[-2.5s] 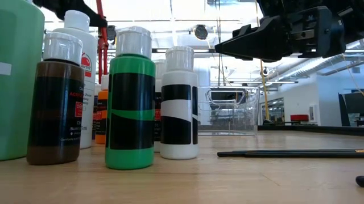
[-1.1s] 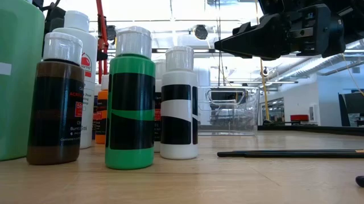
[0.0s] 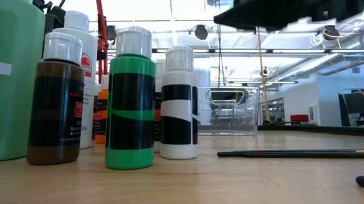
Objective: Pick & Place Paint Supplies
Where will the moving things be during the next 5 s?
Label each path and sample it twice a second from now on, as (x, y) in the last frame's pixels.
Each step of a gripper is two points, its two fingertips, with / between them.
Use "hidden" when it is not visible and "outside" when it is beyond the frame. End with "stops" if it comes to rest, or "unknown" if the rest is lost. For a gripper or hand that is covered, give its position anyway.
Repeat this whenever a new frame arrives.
slim black paintbrush: (324, 155) (324, 155) (324, 155) (324, 155) (324, 155) (324, 155) (324, 155) (324, 155) (291, 88) (259, 20) (223, 22)
black paintbrush with gold ferrule: (304, 154) (304, 154) (304, 154) (304, 154) (304, 154) (304, 154) (301, 154) (290, 154) stops
robot's right gripper: (229, 18)/(223, 20) (330, 16)/(310, 20) outside outside outside outside outside outside outside (287, 32)/(287, 32) (231, 48)/(231, 48)

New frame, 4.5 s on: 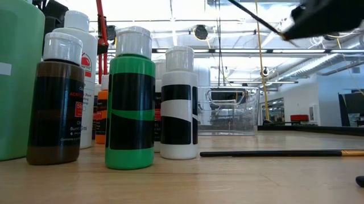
slim black paintbrush: (259, 20) (223, 22) (206, 23) (199, 24) (221, 16) (256, 5) (253, 7) (253, 9) (246, 12) hidden hidden
robot's left gripper: (126, 48)/(126, 48) (126, 57)/(125, 57) (140, 36)/(139, 35) (183, 32)/(182, 32) (189, 36)/(187, 35) outside outside outside outside outside (173, 28)/(173, 28)
robot's right gripper: (287, 32)/(287, 32) (231, 48)/(231, 48) (232, 46)/(232, 46) (232, 44)/(232, 44) (234, 36)/(234, 36) (265, 2)/(265, 2) (262, 4)/(262, 4) (258, 10)/(258, 10) (258, 10)/(258, 10) (259, 18)/(256, 19) (259, 17)/(256, 19)

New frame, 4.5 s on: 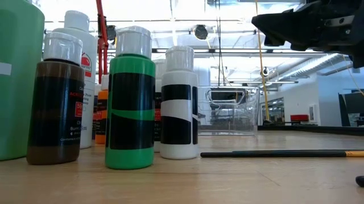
robot's left gripper: outside (173, 28)/(173, 28) (169, 56)/(169, 56) (174, 72)/(174, 72) (172, 53)/(173, 52) (131, 13)/(131, 11) (118, 33)/(118, 33) (118, 57)/(118, 57) (117, 63)/(117, 63) (116, 69)/(116, 69) (117, 68)/(117, 68)
robot's right gripper: (259, 18)/(256, 19) (259, 17)/(256, 19) (259, 18)/(256, 19) (259, 18)/(256, 20) (259, 19)/(256, 21) (259, 20)/(256, 21) (259, 19)/(256, 21) (259, 24)/(255, 25) (249, 47)/(246, 47) (351, 55)/(329, 59) outside/(352, 117)

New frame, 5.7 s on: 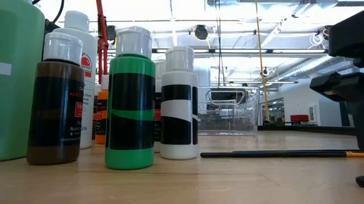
black paintbrush with gold ferrule: (291, 154) (304, 151) hidden hidden hidden hidden (271, 135) (271, 135) (271, 135) (275, 133) (283, 127)
robot's left gripper: (117, 69)/(117, 68) (117, 69)/(117, 68) (117, 66)/(117, 66) (113, 30)/(112, 29) (127, 42)/(126, 41) (128, 45)/(126, 42) (128, 53)/(125, 51) (127, 63)/(124, 61) (128, 58)/(125, 56) stops
robot's right gripper: outside/(353, 139) outside (281, 56)/(281, 56) (222, 9)/(222, 9) (218, 1)/(218, 1) (266, 43)/(266, 43) (292, 78)/(286, 77) (288, 104)/(281, 104) (293, 122)/(286, 121) (298, 127)/(297, 126) (304, 109)/(304, 109)

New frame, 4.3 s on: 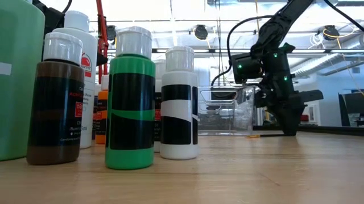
black paintbrush with gold ferrule: (271, 135) (280, 129) (288, 124) hidden hidden (298, 137) (317, 139) (334, 140) (347, 141) stops
black paintbrush with copper ferrule: hidden hidden hidden hidden hidden hidden hidden hidden hidden (330, 169) (276, 32)
clear plastic bin: (222, 111) (220, 111) (219, 111) (219, 111) (214, 111) stops
robot's left gripper: (128, 58)/(125, 56) (128, 58)/(125, 56) (128, 56)/(125, 54) (128, 52)/(125, 49) (130, 40)/(127, 35) (135, 43)/(132, 38) (133, 45)/(130, 41) (132, 50)/(129, 46) (132, 51)/(129, 46) (132, 51)/(129, 46) (132, 44)/(128, 42)
robot's right gripper: (297, 127)/(293, 126) (298, 119)/(298, 119) (312, 101)/(312, 101) (320, 87)/(320, 87) (264, 31)/(264, 31) (247, 26)/(247, 26) (332, 70)/(324, 71) outside outside outside (289, 29)/(289, 29)

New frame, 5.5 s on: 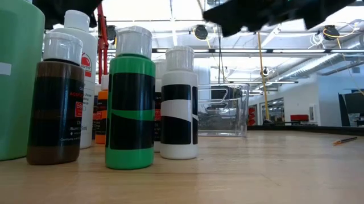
black paintbrush with copper ferrule: (201, 8) (187, 10) (183, 11) (181, 12) (174, 12) (160, 12) (147, 14) hidden hidden hidden hidden
robot's left gripper: outside outside outside outside outside outside (170, 34)/(170, 34) (173, 62)/(173, 62) (175, 73)/(175, 73) (164, 29)/(165, 27) (113, 13)/(113, 12)
robot's right gripper: (214, 13)/(214, 13) (198, 27)/(198, 27) (198, 27)/(198, 27) (197, 31)/(197, 31) (197, 32)/(197, 32) (215, 51)/(213, 52) (263, 8)/(252, 10) (253, 16)/(245, 17) stops

